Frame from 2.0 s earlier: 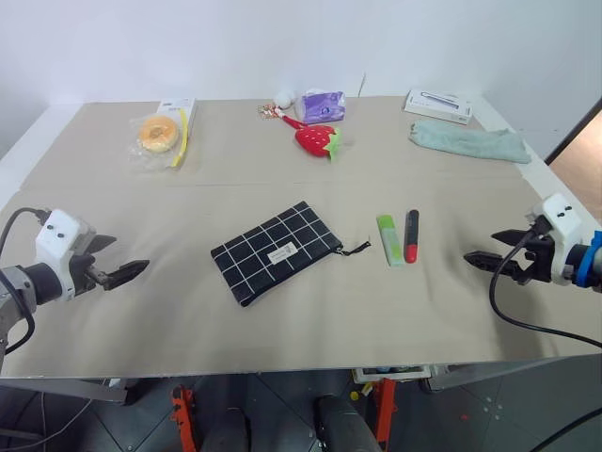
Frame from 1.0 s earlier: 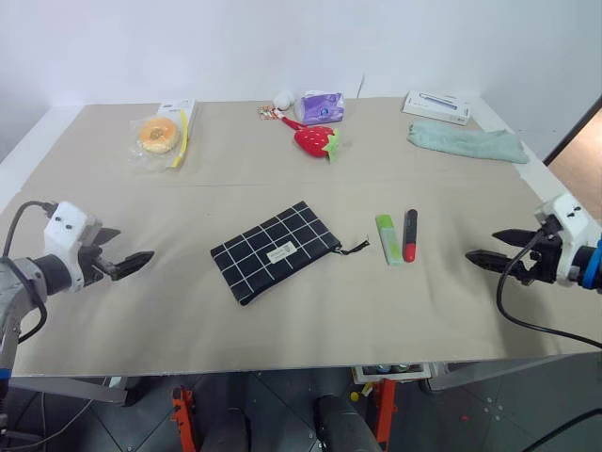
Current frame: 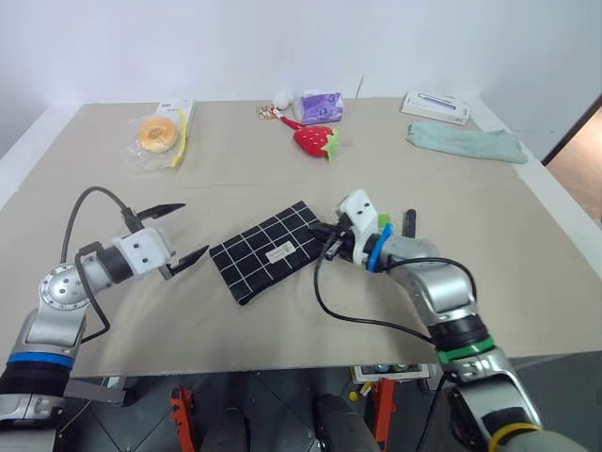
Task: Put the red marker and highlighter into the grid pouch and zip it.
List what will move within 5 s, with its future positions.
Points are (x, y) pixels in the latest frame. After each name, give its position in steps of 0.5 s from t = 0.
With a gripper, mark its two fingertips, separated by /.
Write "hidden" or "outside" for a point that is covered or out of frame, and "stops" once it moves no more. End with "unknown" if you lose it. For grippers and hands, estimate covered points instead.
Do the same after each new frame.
black grid pouch: (275, 251) (277, 254) (276, 254) (276, 254) (278, 250) (301, 240) (311, 230) (311, 229) (312, 228) (304, 234) (312, 224)
left gripper: (186, 204)/(210, 245) (232, 259)/(226, 300) (244, 260)/(241, 297) (252, 264)/(258, 290) (261, 272)/(262, 277) (276, 249)/(277, 254) (282, 231)/(284, 237) (284, 225)/(286, 231) (287, 226)/(289, 232) (287, 225)/(289, 230) (288, 219)/(290, 225)
right gripper: (308, 227)/(309, 232) (309, 239)/(311, 244) (308, 240)/(309, 245) (307, 241)/(309, 246) (309, 242)/(310, 247) (362, 195)/(345, 207) (404, 175)/(377, 191) (390, 205)/(364, 219) (382, 202)/(378, 206) (342, 225)/(340, 230) (381, 192)/(378, 196)

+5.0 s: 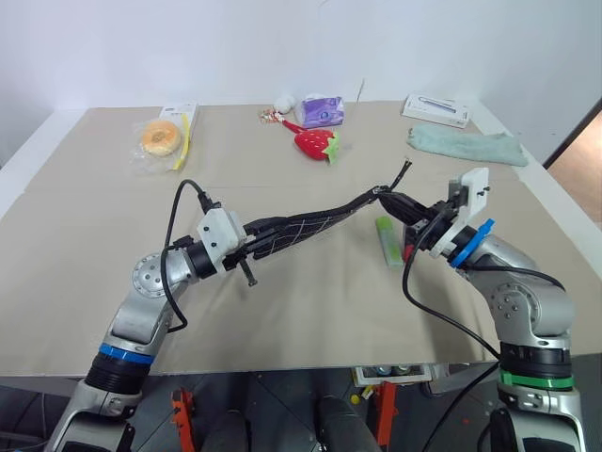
black grid pouch: (312, 224) (313, 224) (317, 224) (312, 221) (311, 224) (312, 224) (303, 224) (307, 225) (305, 222) (297, 218) (295, 220)
left gripper: (288, 219)/(290, 225) (292, 218)/(293, 223) (289, 217)/(291, 222) (287, 214)/(289, 219) (288, 213)/(289, 219) (287, 213)/(289, 218) (285, 213)/(287, 218) (282, 210)/(284, 216) (278, 206)/(280, 212) (275, 200)/(278, 205) (276, 200)/(278, 205)
right gripper: (381, 192)/(378, 196) (384, 187)/(359, 199) (382, 177)/(372, 181) (380, 187)/(368, 193) (382, 184)/(364, 190) (373, 182)/(370, 186) (360, 195)/(357, 199) (358, 220)/(356, 225) (359, 228)/(357, 233) (344, 229)/(341, 234) (334, 241)/(331, 246)

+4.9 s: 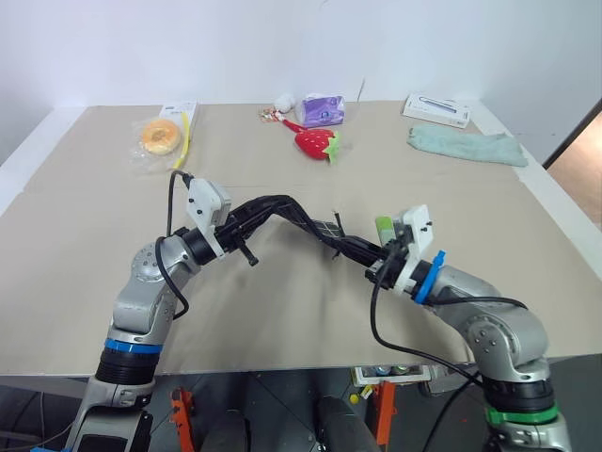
black grid pouch: (295, 218) (294, 225) (287, 219) (292, 234) (294, 248) (295, 250) (298, 254) (298, 257) (301, 260) (296, 261) (295, 260)
left gripper: (276, 200)/(278, 205) (276, 200)/(278, 205) (275, 195)/(278, 201) (279, 239)/(281, 244) (279, 274)/(280, 279) (280, 278)/(281, 283) (281, 273)/(281, 277) (281, 269)/(282, 274) stops
right gripper: (338, 238)/(335, 243) (318, 252)/(315, 256) (301, 226)/(298, 231) (319, 234)/(316, 240) (328, 257)/(325, 262) (322, 272)/(319, 276) (313, 278)/(310, 283) (294, 278)/(292, 283) (307, 292)/(304, 297) (293, 282)/(290, 288) (295, 282)/(291, 289)

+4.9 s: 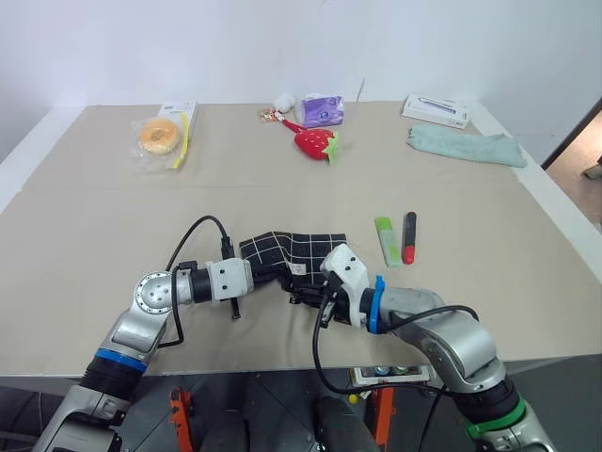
black grid pouch: (295, 261) (295, 255) (295, 248) (302, 242) (311, 236) (316, 234) stops
green highlighter: (389, 241) (389, 241) (389, 241) (389, 241) (389, 241) (391, 226) (401, 217) (407, 233) (405, 243) (402, 241) (394, 239)
red and black marker: (410, 237) hidden hidden hidden hidden (502, 255) (529, 263) hidden hidden hidden hidden
left gripper: (281, 267)/(282, 272) (282, 267)/(283, 272) (283, 267)/(284, 271) (283, 255)/(284, 260) (287, 242)/(288, 247) (288, 235)/(289, 241) (289, 235)/(290, 241) (290, 237)/(291, 242) (290, 237)/(291, 243) (290, 240)/(291, 245) (292, 247)/(293, 253)
right gripper: (291, 285)/(289, 291) (313, 268)/(300, 282) (335, 251)/(311, 274) (370, 237)/(347, 259) (388, 243)/(367, 256) (402, 232)/(383, 241) (416, 218)/(404, 234) (421, 229)/(412, 249) (417, 239)/(409, 258) (415, 237)/(407, 256) (409, 236)/(400, 255)

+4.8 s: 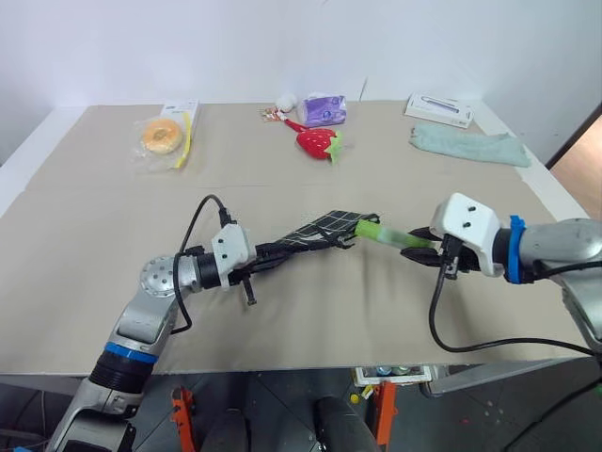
black grid pouch: (316, 236) (317, 238) (318, 239) (317, 239) (312, 237) (306, 237) (307, 234) (312, 226) (317, 211) (319, 223) (324, 229)
green highlighter: (394, 236) (395, 244) (396, 252) (398, 256) (386, 246) (374, 256) (367, 249) (348, 239) (334, 236) hidden hidden
left gripper: (292, 247)/(293, 252) (292, 247)/(293, 253) (293, 248)/(294, 253) (293, 248)/(294, 253) (293, 249)/(294, 254) (297, 256)/(298, 261) (299, 258)/(300, 263) (301, 254)/(302, 259) (303, 251)/(304, 257) (302, 250)/(303, 256) (299, 233)/(301, 239)
right gripper: (408, 233)/(400, 252) (410, 240)/(401, 260) (411, 247)/(403, 267) (412, 251)/(404, 271) (399, 242)/(391, 261) (388, 251)/(380, 270) (380, 243)/(372, 261) (352, 233)/(346, 251) (334, 232)/(327, 250) (343, 220)/(333, 251) (418, 198)/(392, 234)

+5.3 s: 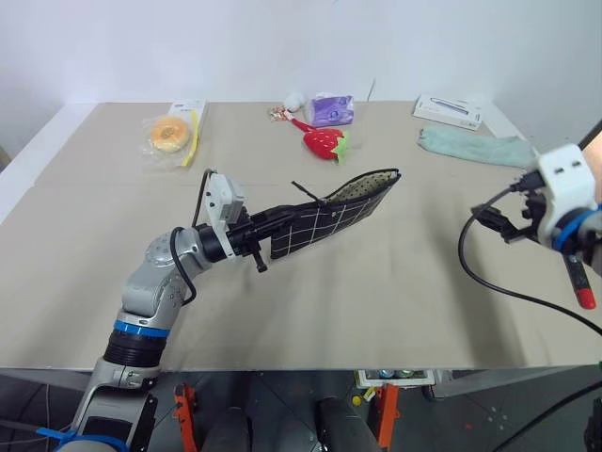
black grid pouch: (331, 216) (341, 226) (343, 229) (343, 229) (343, 230) (344, 232) (345, 236) (345, 237) stops
red and black marker: (575, 275) (575, 275) (577, 276) (577, 276) (577, 276) (562, 228) (452, 203) (404, 215) (382, 228) hidden hidden
left gripper: (298, 208)/(300, 214) (308, 217)/(309, 222) (310, 220)/(312, 226) (311, 222)/(313, 227) (311, 223)/(313, 229) (313, 224)/(315, 230) (313, 225)/(315, 231) (314, 228)/(315, 233) stops
right gripper: (513, 186)/(471, 209) (598, 235)/(569, 244) (600, 259)/(571, 264) (593, 268)/(560, 273) (585, 277)/(548, 282) (576, 246)/(554, 254) (483, 202)/(477, 218) (438, 204)/(438, 220) (406, 207)/(404, 228) (383, 193)/(373, 226) (360, 179)/(343, 224)

